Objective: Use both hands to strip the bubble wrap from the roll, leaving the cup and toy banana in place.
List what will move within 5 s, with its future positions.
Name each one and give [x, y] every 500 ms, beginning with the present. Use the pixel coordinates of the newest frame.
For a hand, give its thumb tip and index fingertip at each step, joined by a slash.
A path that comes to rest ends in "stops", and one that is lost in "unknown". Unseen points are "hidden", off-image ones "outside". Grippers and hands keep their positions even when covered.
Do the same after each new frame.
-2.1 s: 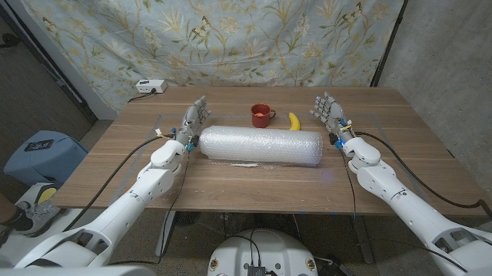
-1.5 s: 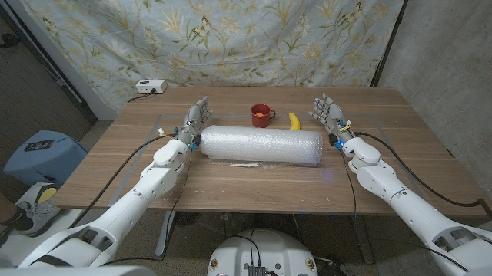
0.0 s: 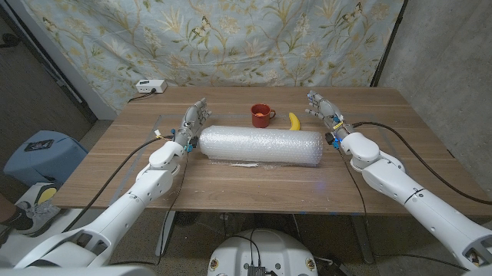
left robot hand: [194, 108]/[204, 99] [194, 109]/[204, 100] [193, 110]/[204, 100] [191, 109]/[202, 99] [187, 108]/[198, 99] [182, 108]/[194, 98] [179, 109]/[191, 99] stops
right robot hand: [321, 102]/[311, 91] [315, 100]/[304, 91] [308, 99]/[295, 91] [300, 100]/[286, 94] [291, 100]/[278, 97] [280, 101]/[271, 99] [262, 105]/[268, 98] [252, 111]/[263, 100] [248, 119]/[261, 105] [246, 127]/[259, 110] [245, 136]/[257, 115]

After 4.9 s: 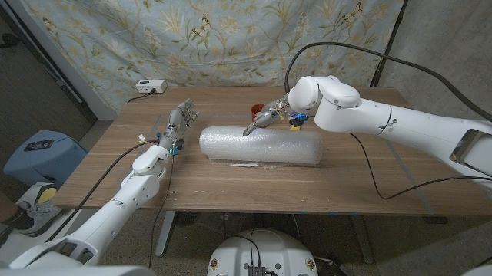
left robot hand: [178, 109]/[190, 99] [178, 109]/[191, 99] [181, 109]/[192, 99] [182, 109]/[192, 99] [183, 109]/[194, 99] [184, 109]/[195, 99] [186, 108]/[196, 99] stops
right robot hand: [244, 135]/[258, 114] [245, 139]/[257, 116] [244, 140]/[254, 118] [242, 142]/[252, 119] [242, 145]/[251, 121] [245, 147]/[251, 123] [246, 148]/[251, 124] [246, 149]/[252, 126] [247, 150]/[252, 127] [247, 152]/[252, 129] [248, 155]/[253, 131]

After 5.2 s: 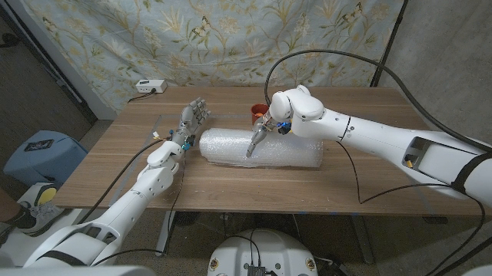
bubble wrap roll: [261, 148] [261, 149] [262, 149] [262, 150] [261, 149] [260, 148] [260, 145] [261, 140] [263, 136] [264, 131] [266, 127]
right robot hand: [248, 156]/[253, 133] [249, 158]/[253, 135] [250, 159]/[253, 136] [250, 159]/[253, 136] [249, 157]/[252, 135] [247, 154]/[251, 132] [246, 150]/[251, 128] [248, 144]/[253, 122] [248, 137]/[256, 116] [249, 129]/[258, 110] [251, 123]/[261, 104]

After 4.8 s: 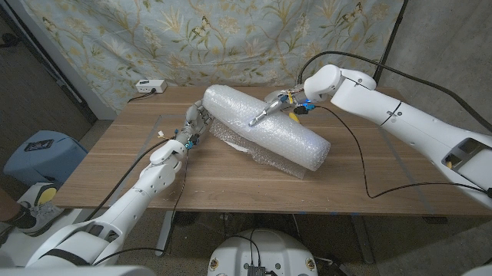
bubble wrap roll: [265, 129] [268, 123] [270, 119] [271, 114] [273, 112] [274, 109] [275, 107] [277, 104] [279, 103] stops
left robot hand: [194, 106]/[206, 99] [199, 106]/[211, 99] [206, 105]/[218, 97] [210, 105]/[223, 97] [212, 105]/[226, 98] [215, 106]/[229, 99] [220, 106]/[234, 99] [227, 104]/[241, 98] [231, 104]/[246, 98] [234, 105]/[250, 100] [237, 107]/[253, 103]
right robot hand: [250, 125]/[260, 106] [252, 119]/[262, 100] [254, 113]/[264, 95] [256, 107]/[266, 91] [257, 103]/[268, 88] [259, 100]/[270, 86] [261, 96]/[272, 84] [263, 93]/[274, 81] [266, 90]/[276, 80] stops

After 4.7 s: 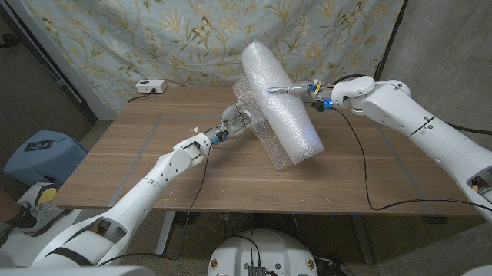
bubble wrap roll: [281, 105] [281, 106] [281, 107] [280, 108] [279, 109] [278, 111] [278, 113] [278, 115] [279, 116] [281, 118] [283, 119]
left robot hand: [235, 106]/[251, 101] [237, 107]/[254, 104] [240, 109]/[257, 107] [243, 110]/[260, 110] [246, 112]/[262, 113] [247, 113]/[263, 115] [251, 115]/[264, 117] [256, 117]/[265, 119] stops
right robot hand: [268, 90]/[278, 81] [268, 91]/[277, 81] [268, 91]/[277, 82] [267, 92]/[276, 83] [266, 92]/[275, 85] [265, 93]/[274, 87] [265, 94]/[273, 91] [267, 94]/[273, 95] [269, 94]/[273, 98] [272, 94]/[273, 101] [275, 94]/[273, 104]

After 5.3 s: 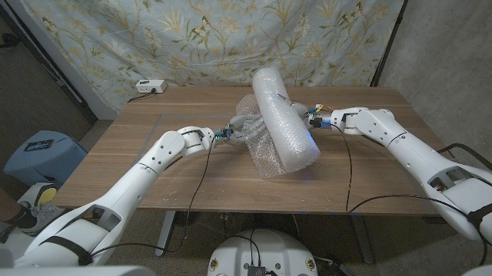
left robot hand: [260, 117]/[265, 120] [260, 117]/[265, 120] [258, 117]/[265, 118] [257, 116]/[264, 118] [256, 116]/[262, 117] [254, 116]/[261, 117] [252, 116]/[258, 117] [250, 115]/[256, 116] stops
right robot hand: [277, 94]/[274, 107] [281, 94]/[274, 109] [284, 94]/[275, 110] [285, 94]/[276, 111] [286, 95]/[276, 112] stops

